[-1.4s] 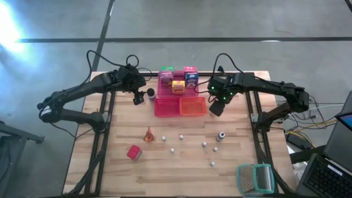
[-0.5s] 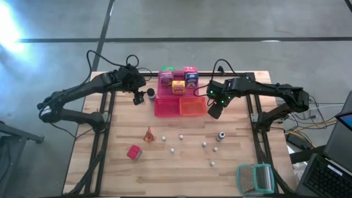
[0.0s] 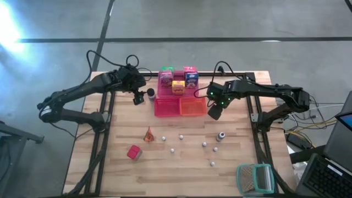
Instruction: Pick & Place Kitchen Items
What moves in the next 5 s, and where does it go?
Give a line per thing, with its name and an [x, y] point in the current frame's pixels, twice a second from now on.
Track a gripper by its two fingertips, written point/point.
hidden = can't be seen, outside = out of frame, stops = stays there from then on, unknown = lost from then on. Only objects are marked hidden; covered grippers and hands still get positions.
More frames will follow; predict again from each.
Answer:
robot's right gripper: [214, 111]/[216, 108] [213, 109]/[214, 108] [213, 109]/[214, 108] [213, 110]/[214, 108] [211, 109]/[213, 107] [212, 109]/[213, 107] [212, 110]/[213, 108] [214, 110]/[215, 109] [207, 100]/[208, 99] [200, 98]/[200, 97] [187, 96]/[188, 95]

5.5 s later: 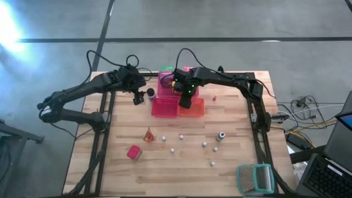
robot's right gripper: [184, 99]/[184, 98] [183, 100]/[184, 98] [182, 100]/[183, 95] [181, 114]/[181, 111] [179, 136]/[179, 133] [180, 138]/[180, 134] stops

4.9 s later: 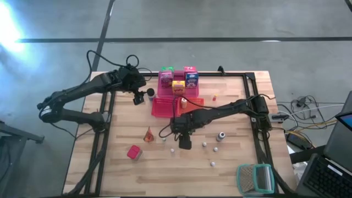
robot's right gripper: [180, 139]/[180, 133] [180, 139]/[181, 134] [180, 139]/[180, 135] [180, 138]/[180, 136] [184, 137]/[184, 135] [187, 120]/[187, 118] [193, 105]/[194, 104] [197, 104]/[197, 103] stops

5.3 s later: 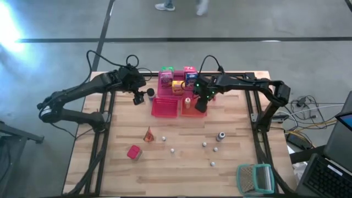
robot's right gripper: [198, 103]/[200, 100] [206, 94]/[208, 93] [212, 96]/[215, 94] [212, 98]/[216, 94] [212, 98]/[215, 95] [213, 97]/[215, 96] [213, 97]/[215, 96] [213, 97]/[215, 96] [216, 97]/[217, 95] [209, 97]/[210, 96] [197, 104]/[198, 103]

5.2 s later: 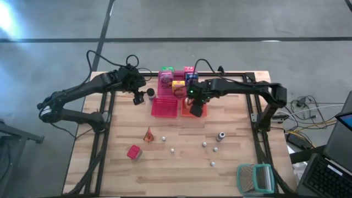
robot's right gripper: [194, 104]/[195, 102] [192, 102]/[193, 101] [192, 103]/[193, 102] [192, 103]/[193, 102] [193, 104]/[194, 102] [192, 105]/[193, 101] [193, 104]/[195, 99] [193, 103]/[194, 98] [197, 110]/[198, 108] [200, 125]/[200, 124] [208, 138]/[210, 136]

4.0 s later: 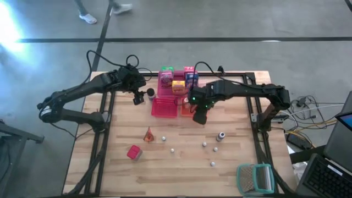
robot's right gripper: [198, 111]/[198, 109] [201, 126]/[201, 125] [209, 139]/[211, 136] [207, 145]/[210, 140] [206, 144]/[207, 138] [204, 147]/[206, 141] [204, 146]/[205, 143] [204, 144]/[204, 143] [199, 117]/[199, 116] [200, 108]/[200, 108] [201, 109]/[201, 108]

